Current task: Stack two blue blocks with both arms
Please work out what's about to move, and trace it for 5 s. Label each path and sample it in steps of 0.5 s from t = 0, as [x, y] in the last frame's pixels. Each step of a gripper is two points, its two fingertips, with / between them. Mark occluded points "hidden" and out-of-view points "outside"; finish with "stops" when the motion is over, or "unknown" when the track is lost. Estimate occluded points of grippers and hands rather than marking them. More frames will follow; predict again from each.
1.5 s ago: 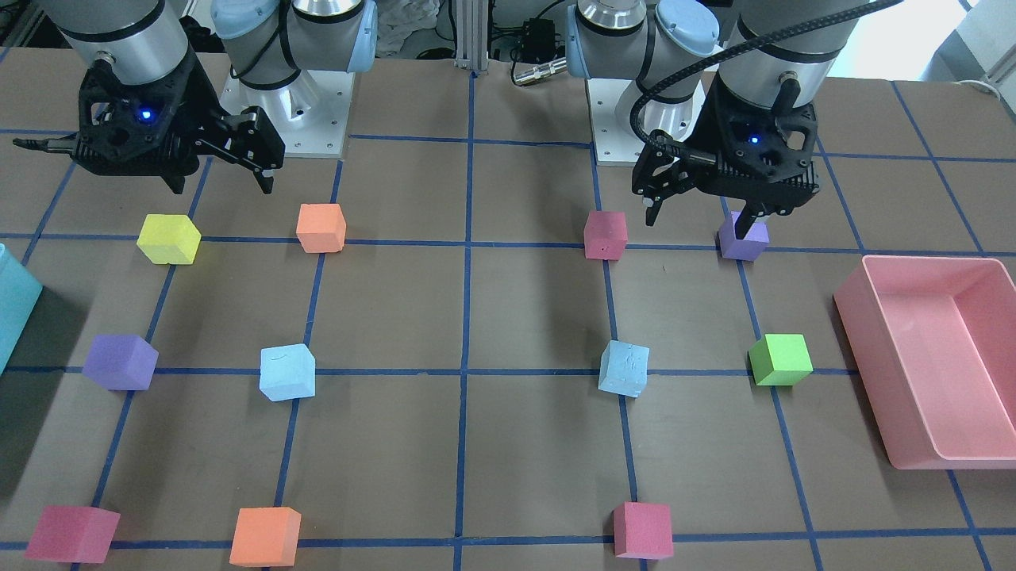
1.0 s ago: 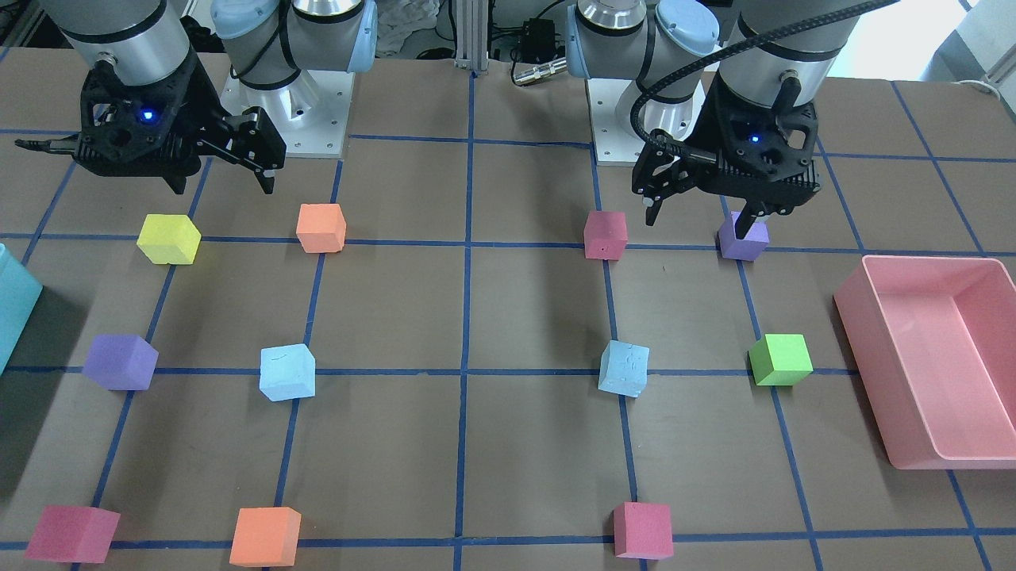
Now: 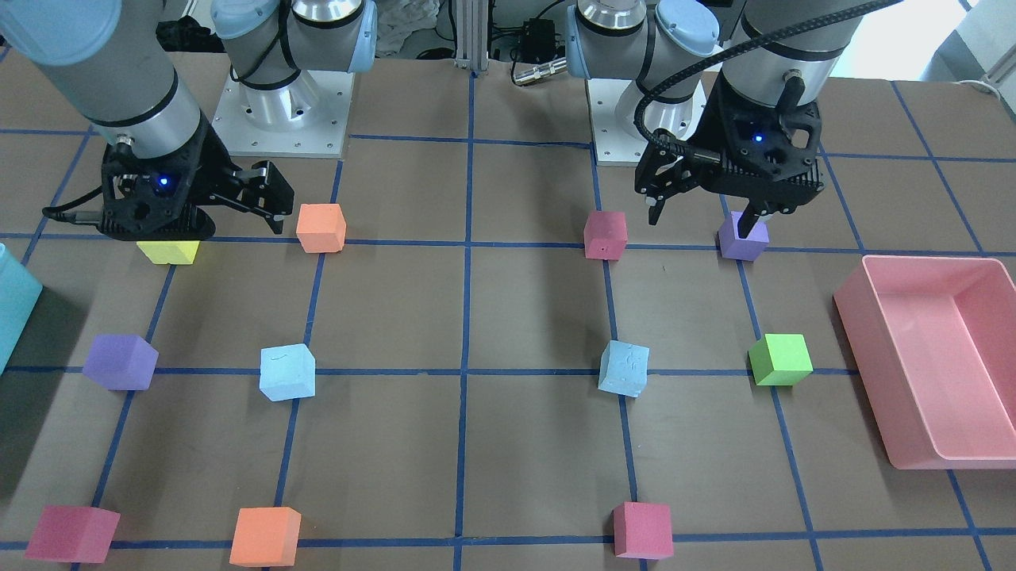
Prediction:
light blue block: [287, 373] [287, 373] [287, 373] [287, 373] [289, 373] [297, 395] [354, 435] [426, 480] [448, 491] [458, 493] [459, 493]
light blue block: [624, 368] [624, 368] [624, 368] [624, 368] [624, 368] [624, 368] [624, 369] [624, 371] [628, 378] [633, 386] [637, 401]
robot's left gripper: [735, 233]/[654, 222] [722, 254]/[646, 243] [688, 316]/[623, 305] [668, 350]/[609, 340] [659, 364]/[603, 355] [655, 367]/[600, 359] [649, 364]/[600, 357] [640, 366]/[609, 361] [641, 367]/[611, 362] [649, 376]/[617, 371] [656, 392]/[622, 387]
robot's right gripper: [277, 230]/[200, 231] [288, 329]/[216, 332] [305, 362]/[238, 366] [315, 367]/[252, 371] [317, 370]/[263, 374] [310, 391]/[271, 392] [385, 451]/[343, 449] [457, 487]/[418, 484] [473, 485]/[436, 481] [477, 492]/[439, 488] [480, 494]/[434, 489]

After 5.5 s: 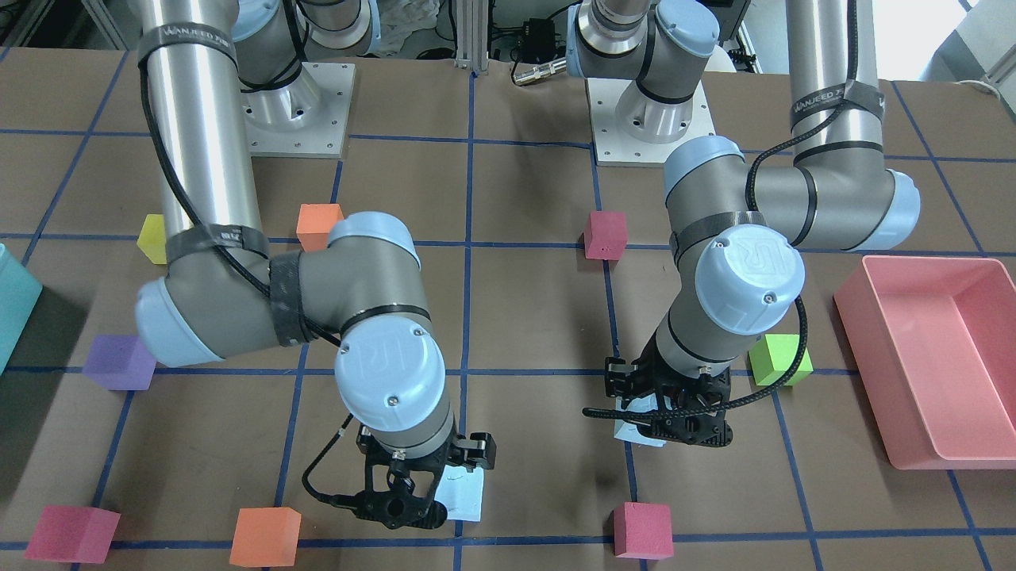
light blue block: [641, 419] [589, 443] [537, 467] [499, 479] [475, 479] [464, 480] stops
robot's left gripper: [661, 406]/[625, 401] [627, 434]/[588, 429] [561, 466]/[522, 464] [511, 472]/[472, 472] [490, 466]/[452, 467] [486, 471]/[448, 472] [482, 474]/[444, 476] [481, 478]/[442, 480] [492, 475]/[424, 478] [538, 443]/[465, 442] [648, 340]/[568, 326]
robot's right gripper: [468, 465]/[401, 455] [387, 399]/[313, 389] [316, 279]/[244, 271] [304, 222]/[231, 215] [302, 184]/[228, 178] [306, 166]/[231, 163] [306, 171]/[232, 168] stops

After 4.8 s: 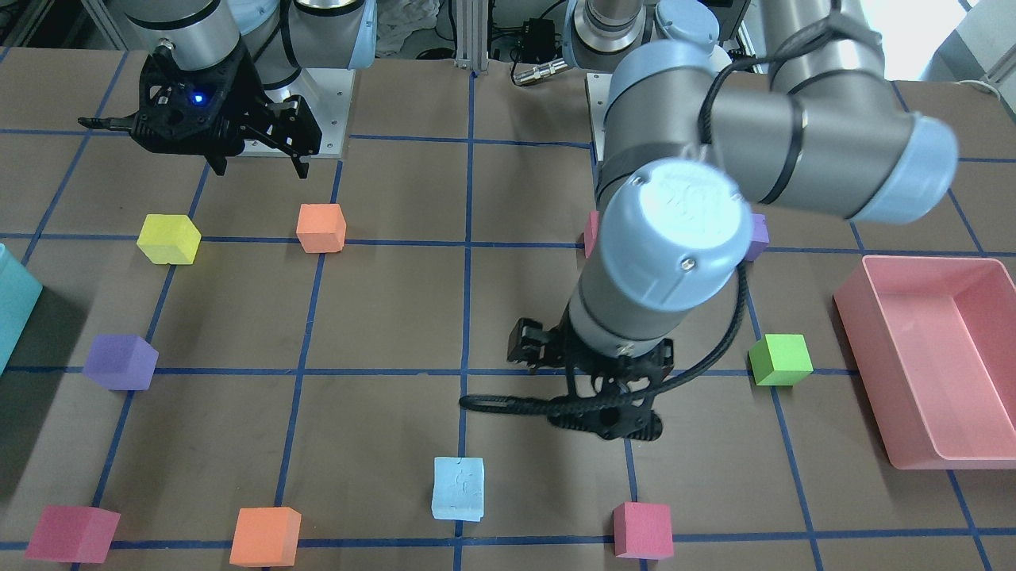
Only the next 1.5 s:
robot's left gripper: [612, 379]/[534, 369] [680, 258]/[599, 242] [702, 224]/[622, 212] [717, 217]/[637, 207]

